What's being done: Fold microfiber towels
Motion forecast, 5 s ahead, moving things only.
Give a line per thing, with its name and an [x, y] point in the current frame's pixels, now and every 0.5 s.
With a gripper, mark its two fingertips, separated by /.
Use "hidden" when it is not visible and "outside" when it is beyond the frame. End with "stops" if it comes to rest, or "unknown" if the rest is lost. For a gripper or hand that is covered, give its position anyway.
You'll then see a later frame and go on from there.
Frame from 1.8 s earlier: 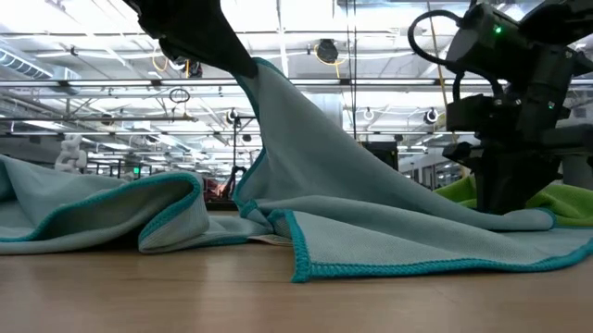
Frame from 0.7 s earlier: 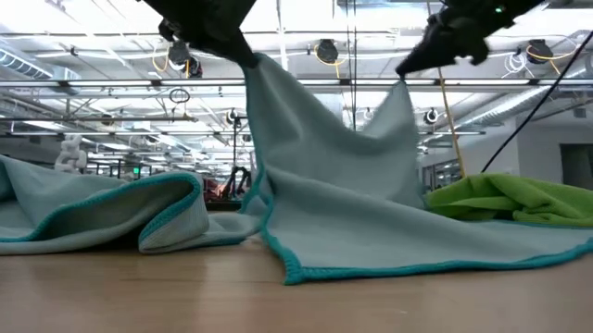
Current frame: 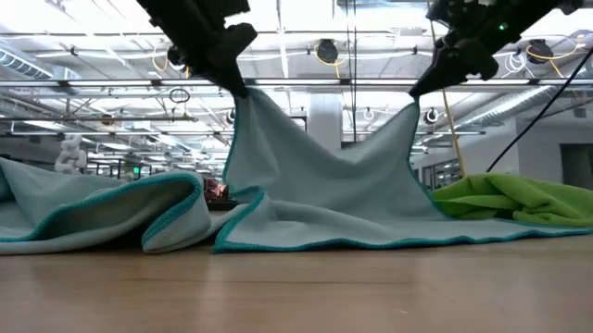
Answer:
light blue microfiber towel with teal trim: [343, 190] [334, 179] [337, 177] [339, 173] [333, 178] [335, 177] [359, 154] [358, 137] [275, 164] [289, 171] [300, 176]
robot's left gripper: [246, 96]/[246, 97] [267, 42]/[268, 41] [264, 52]/[264, 51] [251, 43]/[251, 43] [250, 46]/[250, 45] [255, 51]/[256, 51] outside outside outside [216, 24]/[216, 24] [188, 6]/[188, 6]
robot's right gripper: [410, 99]/[410, 99] [429, 103]/[429, 103] [470, 124]/[470, 124] [396, 66]/[396, 66] [409, 102]/[409, 102] [445, 127]/[445, 127] [475, 69]/[475, 69] outside outside [456, 47]/[456, 47] [471, 78]/[471, 78]

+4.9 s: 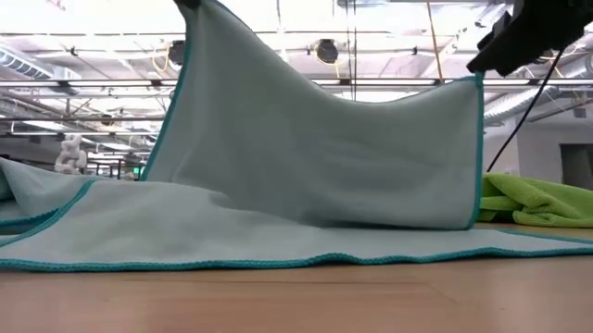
light blue microfiber towel with teal trim: [301, 176] [296, 178] [290, 180] [282, 181] [274, 183] [276, 178] [283, 183] [283, 189] [259, 198] [248, 209] [254, 222]
robot's left gripper: [197, 8]/[197, 7] [178, 29]/[178, 29] [183, 41]/[183, 41] [187, 47]/[187, 47] [178, 39]/[178, 39] [170, 2]/[170, 1] [164, 20]/[164, 19] [157, 42]/[157, 41] [154, 54]/[154, 53] [127, 85]/[107, 58] [114, 74]/[85, 38]
robot's right gripper: [469, 75]/[469, 75] [453, 70]/[453, 70] [423, 75]/[423, 75] [407, 89]/[407, 89] [414, 88]/[414, 88] [445, 109]/[445, 109] [479, 132]/[479, 132] [496, 137]/[496, 137] [527, 136]/[521, 142] [535, 129]/[513, 149] [525, 132]/[506, 150]

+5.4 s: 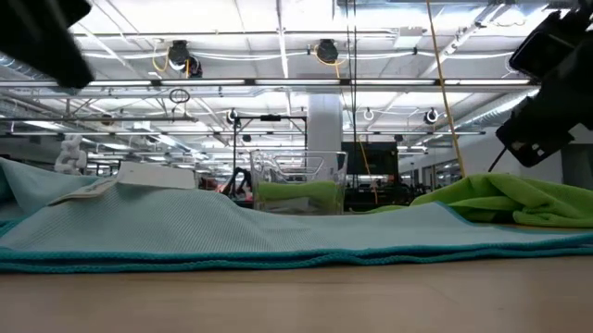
robot's left gripper: [95, 82]/[45, 50] [95, 117]/[80, 107] [117, 117]/[130, 123] [151, 165]/[153, 157] [158, 192]/[155, 183] [151, 190]/[142, 183] [140, 190]/[134, 181] [129, 194]/[130, 167] [136, 192]/[153, 165] [140, 196]/[147, 187] [139, 176]/[139, 176]
robot's right gripper: [517, 124]/[499, 142] [482, 133]/[465, 148] [341, 123]/[337, 136] [340, 162]/[336, 167] [343, 170]/[338, 174] [332, 170]/[329, 174] [333, 170]/[329, 174] [339, 172]/[333, 174] [341, 174]/[333, 174] [336, 165]/[329, 166] [235, 144]/[239, 153]

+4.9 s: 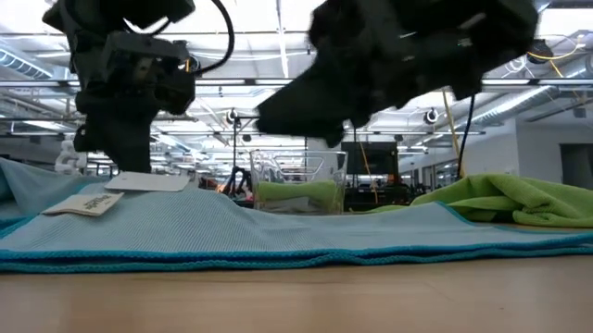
light blue microfiber towel with teal trim: [257, 231] [253, 229] [249, 227] [246, 225] [244, 223] [242, 222] [241, 221] [239, 219] [236, 217] [252, 196] [297, 156]
robot's left gripper: [140, 185]/[141, 184] [123, 169]/[123, 168] [134, 153]/[134, 152] [144, 142]/[145, 140] [153, 126]/[153, 125] [129, 133]/[131, 108] [15, 216]/[31, 153] outside/[56, 182] outside/[22, 242] [16, 256]/[17, 254] [173, 50]/[173, 49]
robot's right gripper: [252, 126]/[254, 137] [187, 146]/[190, 161] [177, 147]/[181, 162] [159, 135]/[164, 151] [155, 144]/[156, 152] [171, 160]/[171, 160] [170, 154]/[170, 154] [167, 150]/[167, 150] [163, 142]/[163, 142] [175, 130]/[175, 130] outside

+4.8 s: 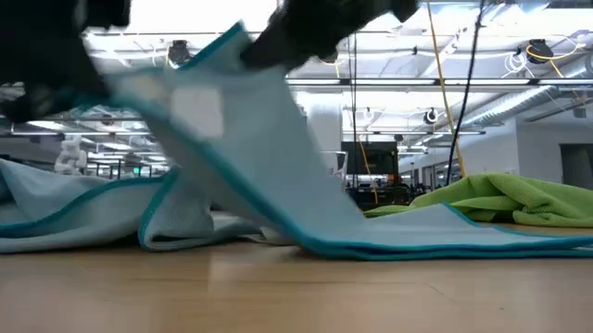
light blue microfiber towel with teal trim: [283, 168] [318, 137] [332, 135] [332, 152] [332, 169] [330, 175] [327, 178] [325, 182] [325, 185] [325, 188] [326, 192]
robot's left gripper: [110, 106]/[110, 105] outside [206, 16]/[205, 15] [239, 101]/[239, 101] [233, 101]/[232, 101] [243, 123]/[242, 123] [252, 103]/[252, 103] [241, 120]/[241, 120] [236, 132]/[236, 132] [236, 123]/[236, 123] [246, 127]/[246, 126]
robot's right gripper: [239, 66]/[239, 66] outside outside [345, 102]/[345, 102] [371, 97]/[371, 97] [361, 131]/[361, 131] [356, 119]/[356, 119] [358, 141]/[358, 141] [369, 143]/[369, 143] [372, 167]/[372, 167] [383, 179]/[382, 179]

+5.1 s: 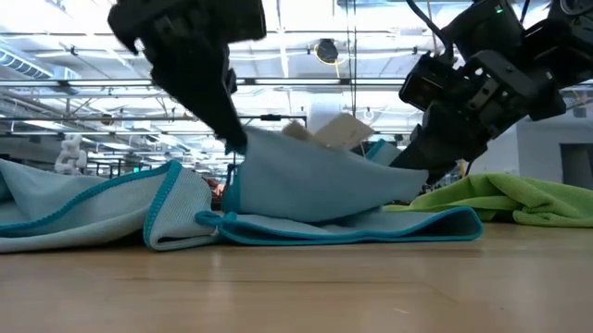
light blue microfiber towel with teal trim: [326, 192] [330, 201] [335, 209] [337, 214] [338, 216] [343, 225] [342, 225] [357, 228] [382, 229] stops
robot's left gripper: [240, 148]/[239, 147] [236, 165]/[235, 164] [237, 158]/[231, 152] [267, 116]/[259, 95] [289, 198]/[301, 195] [323, 158]/[325, 136] [307, 156]/[316, 152] [291, 183]/[301, 186] [308, 176]/[320, 176] [330, 162]/[345, 155] [285, 202]/[298, 205]
robot's right gripper: [386, 182]/[386, 182] [401, 178]/[396, 183] [431, 195]/[418, 206] [419, 149]/[405, 166] [366, 190]/[366, 198] [402, 187]/[397, 193] [356, 160]/[354, 166] [368, 272]/[365, 273] [445, 159]/[436, 163] [412, 161]/[409, 163] [371, 227]/[371, 227]

